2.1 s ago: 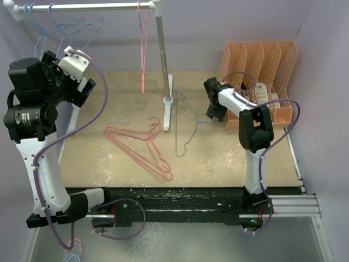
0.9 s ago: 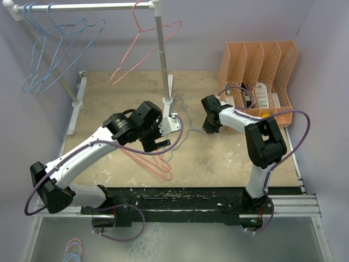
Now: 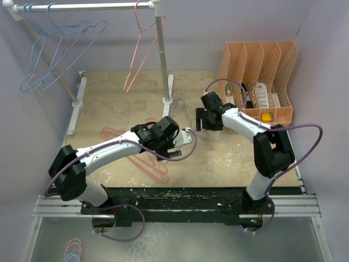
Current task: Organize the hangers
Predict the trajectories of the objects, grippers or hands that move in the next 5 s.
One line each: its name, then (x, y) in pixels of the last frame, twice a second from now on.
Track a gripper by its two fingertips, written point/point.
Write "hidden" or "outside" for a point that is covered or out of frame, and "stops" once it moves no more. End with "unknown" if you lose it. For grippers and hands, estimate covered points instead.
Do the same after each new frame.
blue wire hanger: (180, 132) (180, 132) (180, 132) (180, 132) (183, 126) (184, 121) (184, 116) (186, 111) (180, 133) (134, 118) (107, 92)
robot's left gripper: (161, 135)/(165, 154) (154, 134)/(161, 153) (154, 135)/(161, 154) (155, 136)/(161, 155) (155, 136)/(162, 155) (160, 136)/(162, 154) (166, 123)/(169, 138) (169, 134)/(169, 134) (159, 141)/(159, 141) (117, 134)/(117, 134) (95, 116)/(95, 116)
robot's right gripper: (199, 130)/(213, 129) (197, 130)/(207, 125) (200, 130)/(204, 128) (202, 132)/(208, 129) (207, 131)/(207, 131) (207, 126)/(207, 126) (206, 123)/(206, 123) (203, 117)/(203, 117) (199, 74)/(218, 71) (211, 55)/(231, 57) (203, 61)/(220, 63)

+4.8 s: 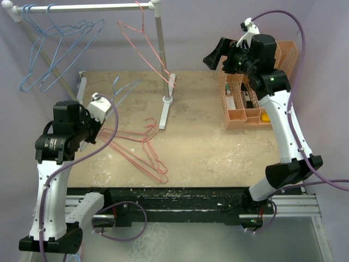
blue wire hanger: (111, 110) (99, 55) (93, 44) (81, 42) (72, 45) (62, 47) (52, 48) (48, 49) stops
pink wire hanger: (139, 150) (139, 150) (139, 150) (139, 150) (139, 150) (139, 150) (139, 150) (139, 150) (138, 151) (138, 147) (138, 141)
robot's left gripper: (98, 128)/(98, 128) (88, 76)/(88, 77) (87, 69)/(87, 69) (75, 66)/(75, 66) (71, 67)/(71, 67) (45, 72)/(67, 74) (47, 77)/(73, 82) (82, 105)/(102, 113) (83, 109)/(103, 117) (100, 116)/(117, 126) (124, 123)/(141, 134)
robot's right gripper: (205, 59)/(223, 62) (204, 63)/(221, 65) (202, 67)/(219, 68) (199, 72)/(215, 74) (198, 72)/(213, 74) (186, 94)/(202, 93) (157, 126)/(168, 117) (149, 128)/(158, 122) (153, 127)/(154, 127) (153, 126)/(153, 126) (149, 113)/(149, 113)

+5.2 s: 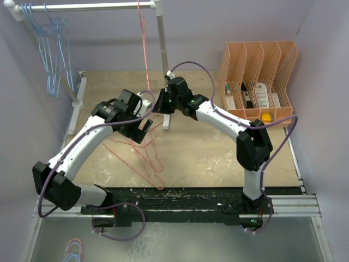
pink wire hanger: (139, 138) (141, 134) (141, 131) (141, 128) (142, 125) (134, 118) (125, 119) (115, 122) (105, 112) (95, 74) (93, 57)
pink wire hanger: (144, 46) (145, 46) (145, 46) (146, 46) (146, 45) (147, 46) (141, 48) (142, 46) (142, 44) (135, 47) (138, 46)
robot's left gripper: (124, 131)/(141, 141) (132, 133)/(149, 140) (140, 133)/(151, 137) (135, 132)/(148, 137) (140, 135)/(145, 137) (136, 129)/(136, 130) (122, 130)/(122, 130) (107, 132)/(107, 132) (105, 133)/(105, 133) (95, 92)/(96, 92) (94, 70)/(94, 70)
robot's right gripper: (152, 111)/(152, 111) (152, 107)/(152, 107) (153, 106)/(153, 106) (153, 106)/(153, 106) (156, 100)/(156, 100) (156, 96)/(156, 96) (158, 69)/(168, 79) (179, 71)/(188, 82) (179, 73)/(189, 84) (180, 74)/(190, 84) (179, 76)/(189, 85)

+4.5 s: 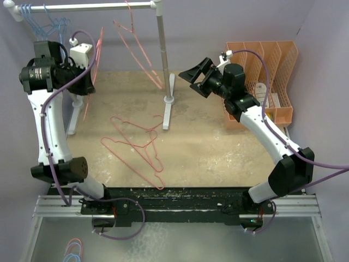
pink wire hanger: (94, 71) (93, 56) (91, 40) (86, 33) (89, 38) (98, 45) (101, 49) (96, 46) (99, 50) stops
pink wire hanger: (137, 47) (138, 46) (139, 46) (128, 46) (132, 45) (133, 46) (135, 47) (135, 46) (135, 47) (137, 47) (132, 47)
robot's left gripper: (95, 90)/(95, 90) (94, 68)/(94, 69) (96, 60)/(96, 60) (92, 50)/(92, 50) (93, 52)/(93, 52) (85, 54)/(106, 58) (78, 83)/(103, 94) (94, 127)/(111, 142) (99, 135)/(114, 147) (134, 131)/(150, 143) (151, 143)/(168, 149)
robot's right gripper: (180, 74)/(190, 85) (178, 77)/(188, 86) (175, 82)/(185, 90) (175, 84)/(184, 92) (173, 86)/(183, 94) (173, 87)/(183, 95) (156, 115)/(170, 112) (158, 149)/(166, 134) (165, 156)/(163, 137) (179, 118)/(190, 100) (199, 93)/(217, 82)

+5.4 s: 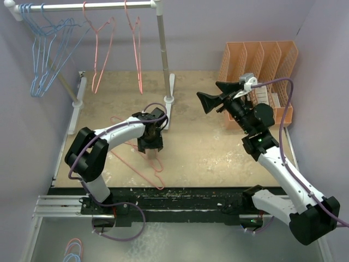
pink wire hanger: (142, 138) (142, 138) (139, 136) (135, 133) (133, 131) (132, 131) (132, 131) (131, 131) (131, 132) (131, 132) (132, 128)
robot's left gripper: (146, 152)/(158, 151) (155, 152)/(163, 150) (151, 152)/(151, 152) (142, 138)/(142, 138) (139, 144)/(139, 144) (138, 144)/(138, 144) (137, 145)/(137, 145) (136, 145)/(136, 145) (136, 145)/(136, 145) (135, 145)/(137, 145) (127, 145)/(144, 145)
robot's right gripper: (198, 92)/(215, 82) (198, 91)/(215, 82) (201, 93)/(218, 84) (179, 98)/(191, 97) (155, 95)/(167, 93) (151, 103)/(159, 103) (148, 102)/(152, 103) (148, 102)/(161, 103) (142, 107)/(152, 109) (144, 108)/(144, 108) (144, 104)/(144, 104)

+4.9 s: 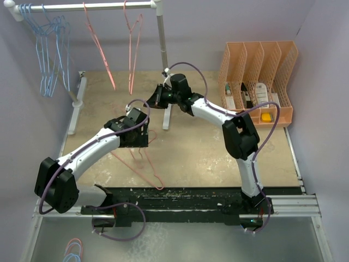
pink wire hanger: (132, 129) (130, 125) (132, 122) (144, 119) (144, 91) (135, 63) (130, 61) (127, 61) (126, 50) (130, 39) (129, 45)
robot's left gripper: (127, 145)/(144, 145) (134, 145)/(137, 145) (133, 142)/(133, 142) (140, 143)/(140, 143) (140, 115)/(140, 115) (130, 90)/(130, 90) (124, 87)/(124, 87) (117, 89)/(117, 89) (123, 76)/(123, 76) (131, 62)/(131, 62) (133, 67)/(133, 67)
robot's right gripper: (144, 106)/(144, 106) (143, 99)/(143, 99) (143, 95)/(144, 95) (149, 80)/(159, 87) (192, 59)/(203, 69) (200, 67)/(208, 77) (200, 66)/(208, 77) (199, 68)/(207, 78) (198, 68)/(206, 79) (198, 72)/(206, 82) (198, 72)/(205, 83)

